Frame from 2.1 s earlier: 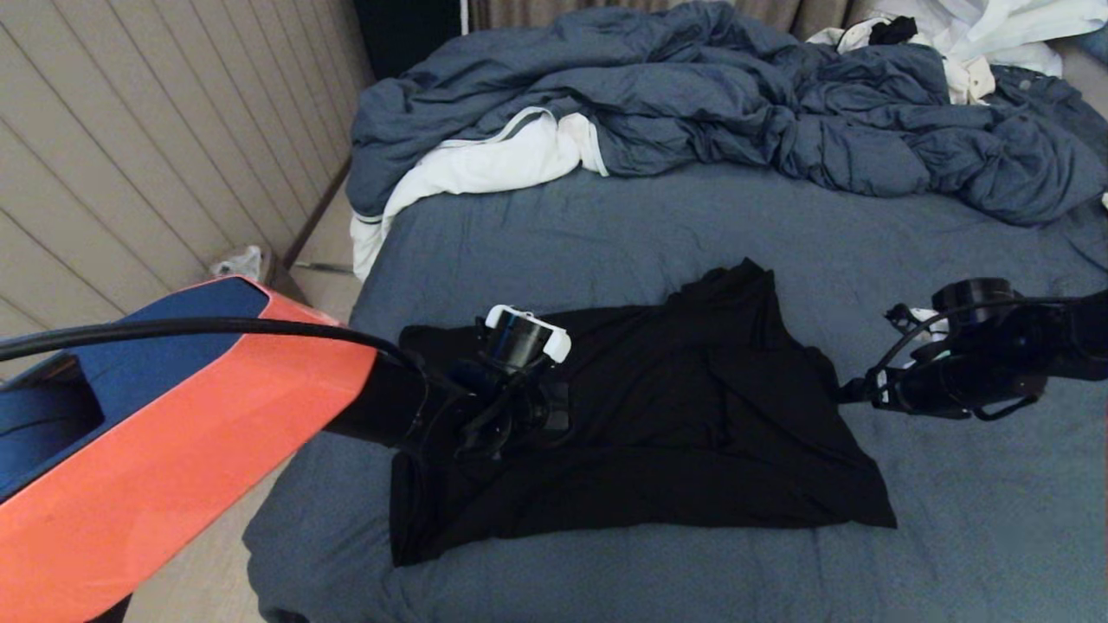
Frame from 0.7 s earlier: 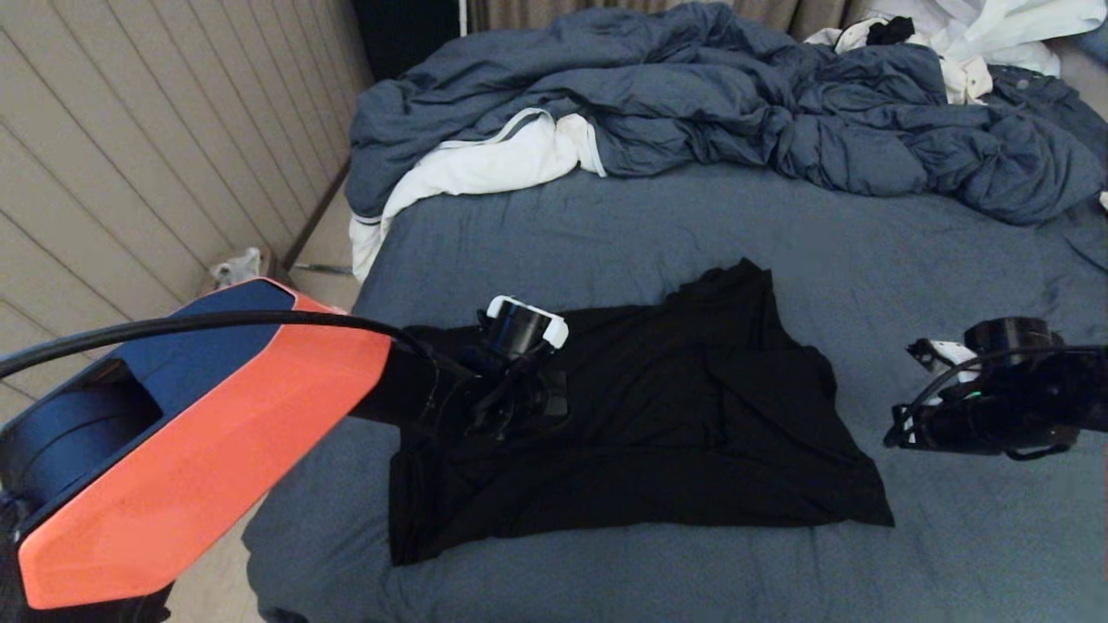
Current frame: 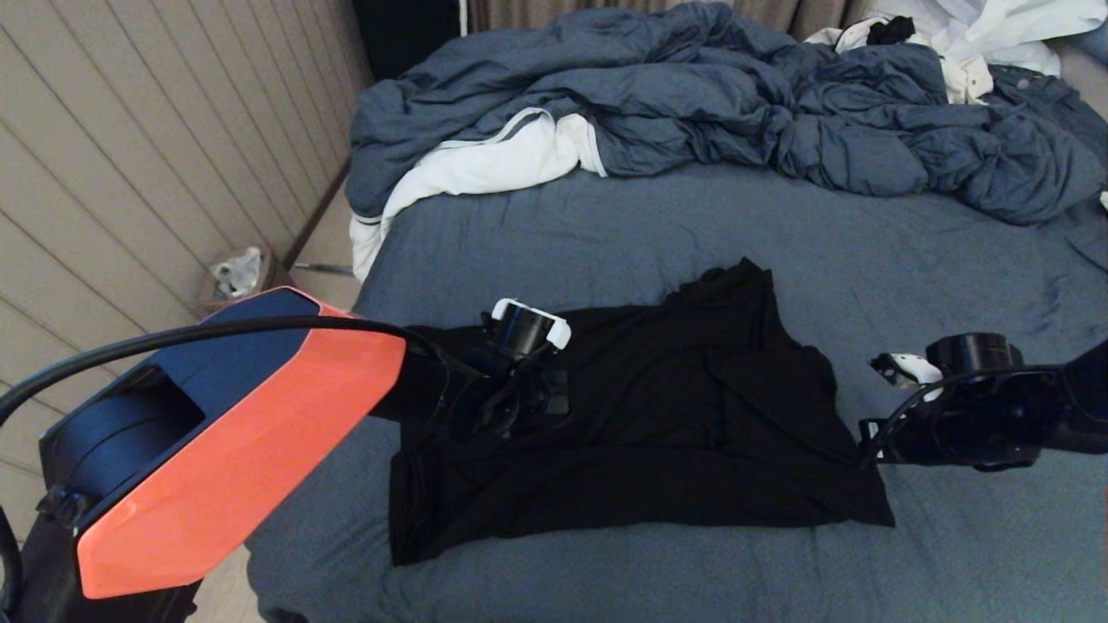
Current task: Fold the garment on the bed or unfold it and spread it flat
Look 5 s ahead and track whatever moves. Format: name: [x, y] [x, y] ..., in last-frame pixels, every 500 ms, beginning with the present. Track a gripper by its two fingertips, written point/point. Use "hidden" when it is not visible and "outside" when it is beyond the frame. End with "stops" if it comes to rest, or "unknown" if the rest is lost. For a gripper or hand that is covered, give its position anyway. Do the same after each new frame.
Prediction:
robot's right gripper: [863, 454]/[865, 454] [854, 456]/[856, 456] [835, 451]/[876, 451] [826, 458]/[886, 458] [820, 457]/[885, 456] [832, 453]/[901, 454] [841, 458]/[885, 458] [858, 464]/[861, 464] [868, 484]/[870, 484] [911, 549]/[914, 549] [926, 551]/[929, 551]

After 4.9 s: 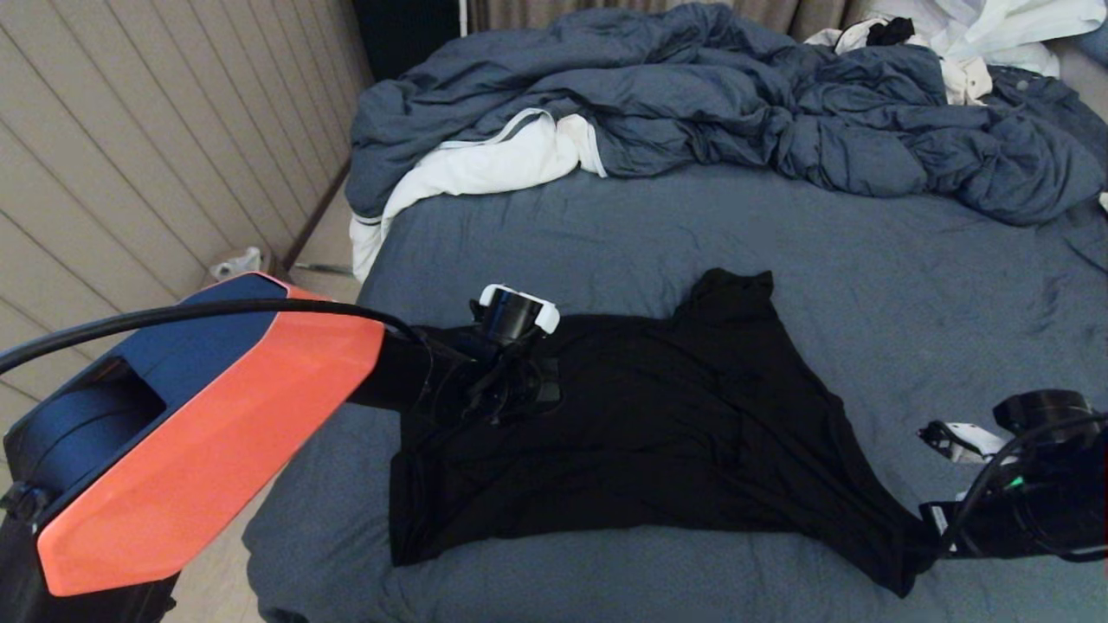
black T-shirt: [651, 433] [654, 436] [653, 438] [653, 438] [653, 438] [653, 438] [653, 438] [653, 438] [655, 441] [660, 447] [665, 454]
robot's left gripper: [537, 378]/[539, 378] [530, 371]/[531, 371] [528, 370]/[530, 370] [528, 366]/[530, 366] [528, 366]/[529, 366] [528, 368]/[530, 368] [529, 370]/[530, 370] [529, 370]/[530, 369] [527, 359]/[529, 359] stops
robot's right gripper: [925, 552]/[927, 552] [942, 518]/[945, 518] [927, 522]/[953, 521] [891, 460]/[951, 462] [793, 428]/[854, 429] [778, 443]/[821, 443] [814, 439]/[816, 439] [844, 457]/[847, 457] [899, 526]/[901, 526] [939, 621]/[942, 621] outside

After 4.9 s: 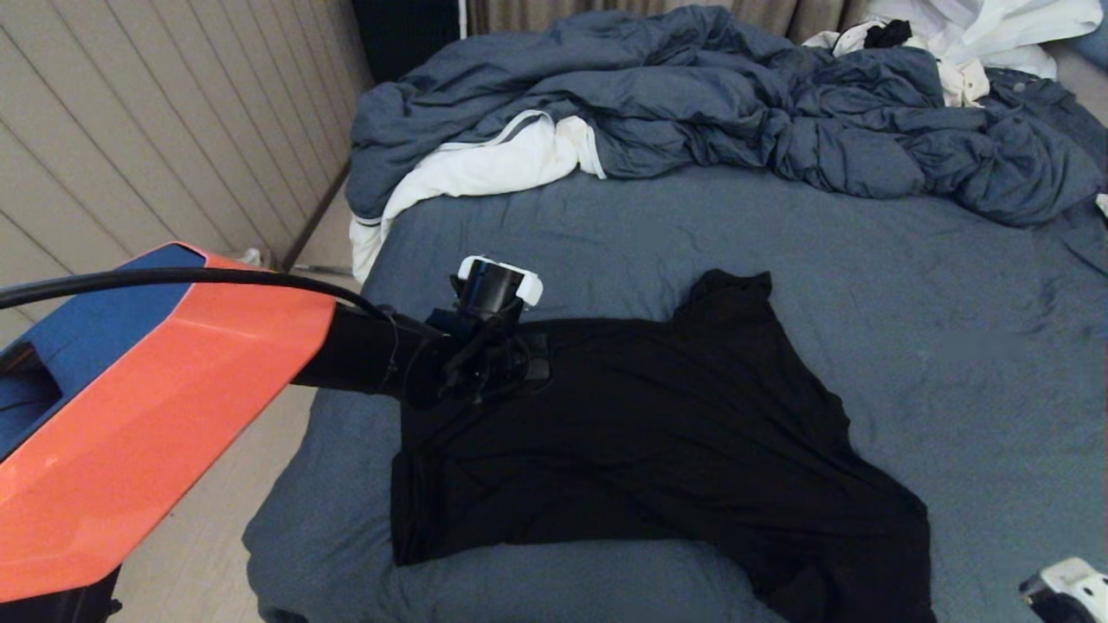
robot's left gripper: [528, 356]/[529, 356] [530, 358]/[532, 358] [530, 359]/[532, 359] [537, 362]/[538, 362] [555, 377]/[556, 377] [553, 405]/[555, 405] [534, 434]/[536, 435] [535, 473]/[536, 474] [541, 522]/[542, 523] [542, 576]/[543, 577] [503, 476]/[504, 476]
robot's right gripper: outside outside outside [906, 550]/[956, 537] [759, 385]/[761, 385] [644, 373]/[646, 372] [616, 398]/[618, 397] [614, 403]/[616, 402] [614, 401]/[616, 400] stops

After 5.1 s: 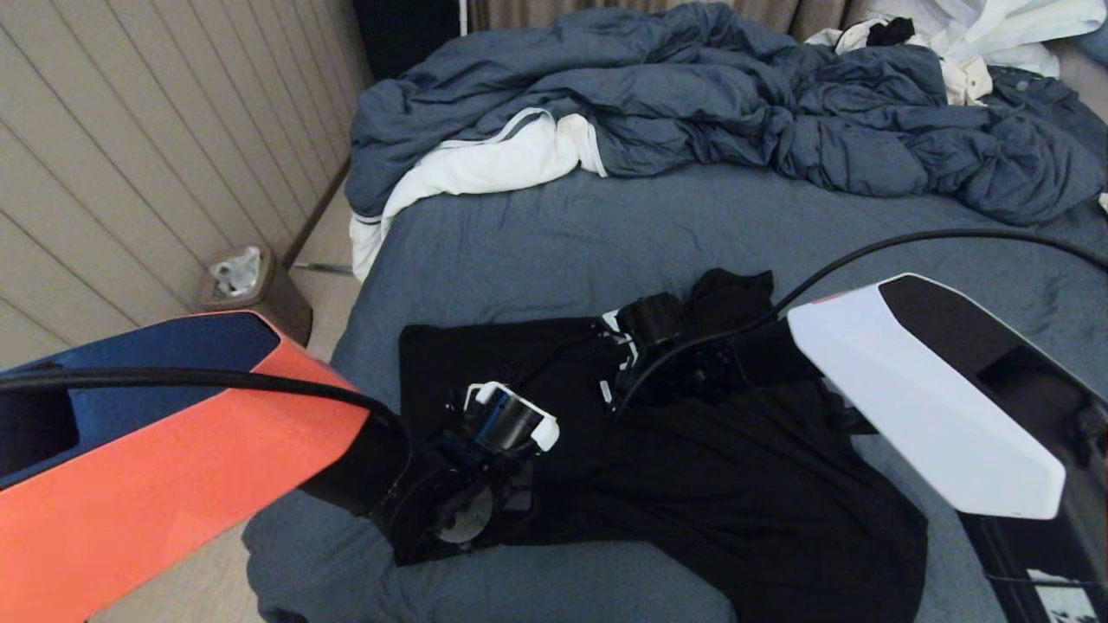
robot's left gripper: [497, 474]/[499, 474] [471, 471]/[513, 473] [462, 483]/[522, 488] [489, 496]/[492, 496] [458, 534]/[459, 535] [455, 619]/[457, 620] [444, 618]/outside [434, 535]/[514, 553] [394, 397]/[471, 383] [392, 361]/[462, 344] [399, 341]/[465, 323]
robot's right gripper: [616, 393]/[617, 392] [615, 391]/[617, 391] [615, 393]/[617, 393] [615, 392]/[617, 391] [615, 391]/[617, 390] [615, 391]/[617, 390] [618, 391]/[619, 391] [630, 370]/[632, 369] [697, 305]/[699, 305] [726, 287]/[728, 287] [756, 279]/[758, 279]

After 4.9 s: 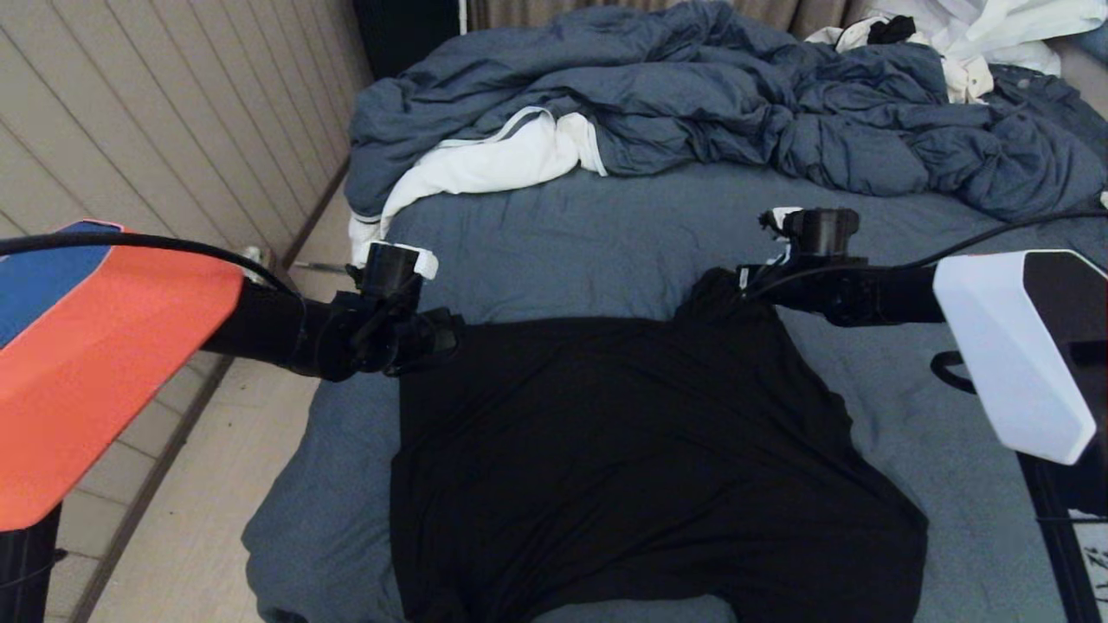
robot's left gripper: [399, 343]/[465, 325] [384, 339]/[451, 320] [212, 314]/[310, 287] outside/[85, 441] outside outside outside outside outside outside outside
robot's right gripper: [751, 279]/[753, 279] [767, 281]/[769, 281] [816, 309]/[818, 309] [985, 405]/[988, 405] [1077, 594]/[1081, 594] outside outside outside outside stops

